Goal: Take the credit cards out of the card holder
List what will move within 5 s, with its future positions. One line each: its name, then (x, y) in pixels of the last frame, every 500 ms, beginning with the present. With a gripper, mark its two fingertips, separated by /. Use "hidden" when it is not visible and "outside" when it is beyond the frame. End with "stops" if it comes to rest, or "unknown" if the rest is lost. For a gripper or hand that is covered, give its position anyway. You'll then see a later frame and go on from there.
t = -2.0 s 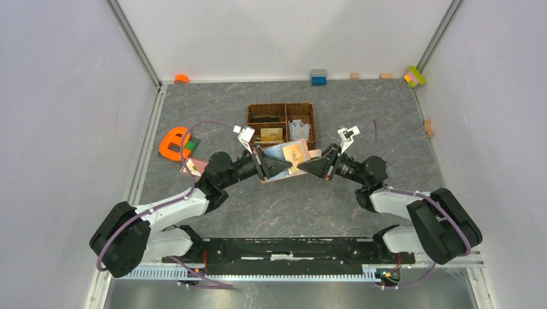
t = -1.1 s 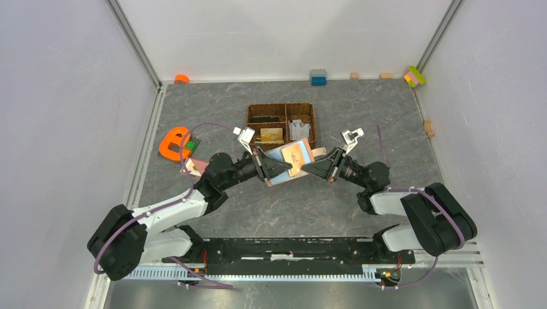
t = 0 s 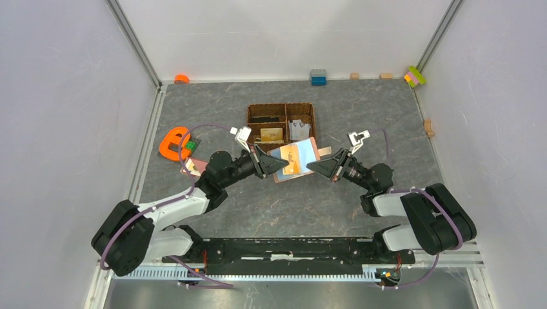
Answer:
tan card holder with blue sleeves: (295, 160) (297, 160) (306, 152) (313, 154) (316, 152) (320, 150) (322, 149) (323, 149) (319, 148) (312, 150) (306, 158)
gold credit card: (291, 160) (288, 160) (274, 153) (267, 150) (269, 143) (270, 137) hidden hidden (272, 135) stops
robot's left gripper: (287, 161)/(288, 161) (289, 161)/(289, 161) (273, 154)/(273, 154) (264, 148)/(264, 148) (269, 139)/(269, 139) (264, 133)/(264, 133) (267, 133)/(267, 133) (263, 134)/(264, 127) (251, 135)/(257, 122) (279, 151)/(292, 148) (289, 154)/(301, 153)
robot's right gripper: (307, 164)/(307, 164) (306, 166)/(306, 165) (317, 158)/(317, 158) (321, 160)/(321, 160) (324, 158)/(324, 158) (328, 156)/(328, 156) (329, 155)/(329, 155) (330, 155)/(330, 155) (328, 155)/(328, 155) (322, 158)/(322, 158) (316, 162)/(316, 162)

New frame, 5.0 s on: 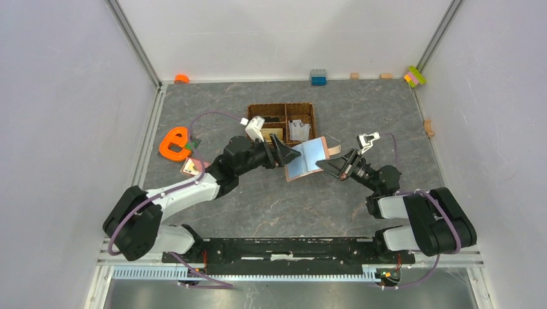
tan card holder with blue sleeves: (306, 159) (304, 156) (299, 155) (293, 158) (296, 161) (299, 167) (304, 168) (308, 169) stops
robot's left gripper: (286, 153)/(299, 152) (289, 152)/(297, 149) (294, 147)/(294, 147) (292, 152)/(292, 152) (287, 157)/(293, 154) (287, 163)/(294, 160) (291, 161)/(293, 160) (296, 161)/(302, 159) (306, 167)/(309, 166) (308, 166)/(308, 166) (305, 165)/(305, 165)
robot's right gripper: (316, 162)/(316, 162) (317, 161)/(317, 161) (314, 157)/(314, 157) (296, 165)/(296, 165) (307, 161)/(308, 161) (306, 165)/(311, 164) (298, 170)/(309, 164) (302, 161)/(316, 155) (305, 159)/(319, 154) stops

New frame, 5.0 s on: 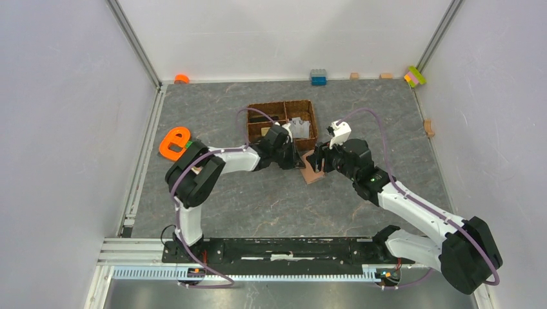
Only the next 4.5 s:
robot's left gripper: (305, 166)/(305, 166) (305, 169)/(305, 169) (309, 172)/(309, 172) (298, 167)/(298, 167) (248, 145)/(271, 150) (234, 139)/(259, 143) (235, 138)/(259, 143) (225, 141)/(249, 145) (200, 150)/(223, 150) (195, 154)/(217, 155)
robot's right gripper: (308, 157)/(321, 151) (308, 156)/(322, 151) (311, 155)/(325, 150) (315, 153)/(331, 148) (335, 157)/(356, 153) (368, 153)/(392, 155) (370, 150)/(395, 152) stops

